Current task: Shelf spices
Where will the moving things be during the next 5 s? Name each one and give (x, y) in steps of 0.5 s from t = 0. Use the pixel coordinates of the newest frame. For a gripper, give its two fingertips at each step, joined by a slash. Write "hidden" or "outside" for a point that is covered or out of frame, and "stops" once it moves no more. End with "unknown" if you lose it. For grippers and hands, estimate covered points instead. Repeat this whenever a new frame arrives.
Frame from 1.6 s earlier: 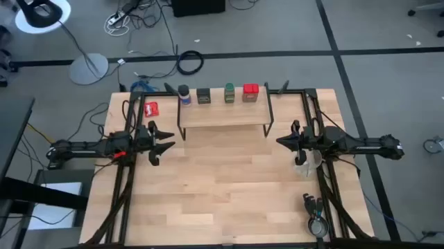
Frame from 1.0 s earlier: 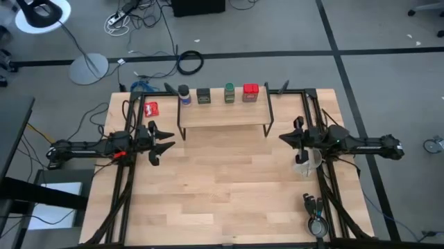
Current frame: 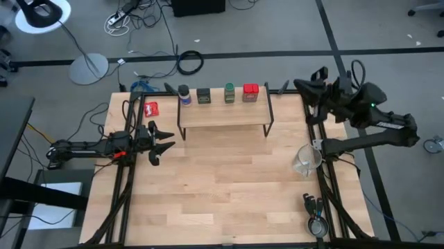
robot's left gripper: (175, 135)/(175, 143) (175, 135)/(175, 143) (174, 134)/(175, 142) (162, 123)/(160, 131) (156, 117)/(153, 124) (161, 111)/(160, 120) (169, 104)/(172, 115) (159, 86)/(166, 102) (150, 81)/(163, 99) (152, 88)/(165, 106) (159, 97)/(171, 114)
robot's right gripper: (291, 81)/(291, 81) (260, 60)/(261, 60) (241, 64)/(241, 63) (241, 59)/(241, 59) (243, 58)/(244, 58) (243, 65)/(244, 60) (247, 76)/(250, 64) (250, 77)/(255, 60) (244, 83)/(248, 67) (241, 86)/(246, 70) (245, 93)/(249, 77)

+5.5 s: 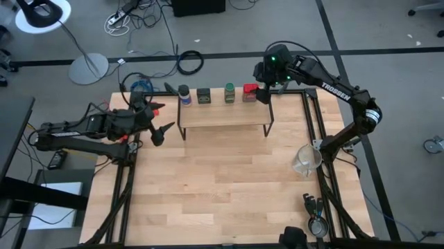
red-lidded spice tin: (250, 93) (250, 93) (250, 93) (248, 98) (245, 112) (241, 145) (244, 159) stops
robot's left gripper: (166, 105)/(175, 123) (172, 110)/(179, 128) (174, 111)/(182, 129) stops
robot's right gripper: (250, 92)/(254, 77) (251, 93)/(254, 79) (249, 98)/(251, 85) (247, 103)/(247, 95) (244, 118)/(244, 109) (240, 156)/(240, 146) (243, 165)/(244, 156) (249, 163)/(251, 155) (245, 165)/(248, 153) (237, 160)/(238, 146) (224, 122)/(228, 106)

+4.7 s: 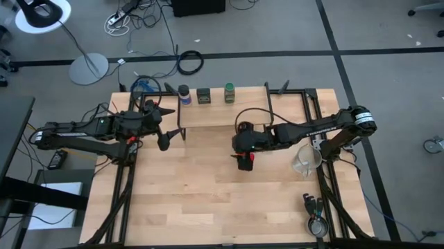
green-capped spice jar: (230, 93) (230, 93) (230, 93) (230, 93) (230, 93) (230, 93) (230, 93) (229, 112) (227, 135) (226, 155) (228, 160)
robot's right gripper: (231, 154)/(232, 139) (225, 100)/(231, 85) (228, 89)/(234, 75) (229, 88)/(234, 75) (225, 89)/(231, 75) (224, 94)/(229, 82) (225, 91)/(229, 84) (216, 106)/(219, 98) (212, 143)/(215, 134) (221, 155)/(225, 148) (224, 161)/(227, 153)

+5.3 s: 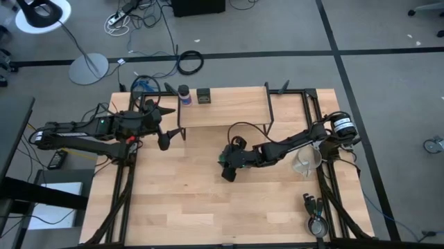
robot's left gripper: (176, 110)/(183, 128) (176, 110)/(183, 128) (176, 110)/(183, 128) (175, 110)/(183, 128) (175, 111)/(183, 128) (175, 111)/(183, 128) (175, 111)/(183, 128) (178, 109)/(187, 126) (173, 81)/(187, 96) (180, 81)/(193, 94) (184, 82)/(197, 94)
robot's right gripper: (219, 162)/(222, 154) (219, 163)/(222, 154) (216, 166)/(220, 155) (202, 144)/(206, 130) (201, 109)/(205, 96) (210, 93)/(212, 81) (211, 95)/(213, 83) (205, 89)/(208, 76) (197, 90)/(200, 76) (197, 93)/(200, 79) (197, 95)/(201, 81)

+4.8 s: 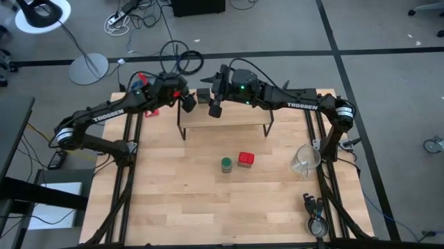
robot's left gripper: (182, 80)/(195, 92) (185, 83)/(197, 95) (187, 86)/(194, 93) (185, 86)/(191, 92) (176, 90)/(181, 97) (182, 118)/(186, 125) (187, 147)/(191, 154) (184, 153)/(190, 159) (184, 150)/(190, 157) (185, 150)/(192, 158) (193, 143)/(201, 156)

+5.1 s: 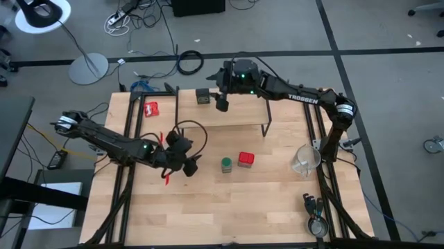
black spice tin: (203, 96) (203, 96) (203, 96) (203, 96) (202, 97) (197, 101) (192, 112) (192, 144) (201, 159) stops
robot's left gripper: (194, 141)/(202, 154) (181, 120)/(191, 134) (166, 112)/(177, 125) (165, 112)/(176, 124) (164, 112)/(176, 124) (163, 112)/(175, 124) (156, 104)/(170, 116) (149, 99)/(164, 110) stops
robot's right gripper: (204, 93)/(206, 80) (211, 89)/(213, 78) (207, 94)/(208, 83) (203, 100)/(204, 89) (201, 97)/(202, 92) (195, 99)/(195, 94) (192, 112)/(192, 105) (189, 147)/(189, 140) (200, 162)/(200, 156) (202, 159)/(203, 153) (199, 163)/(200, 157)

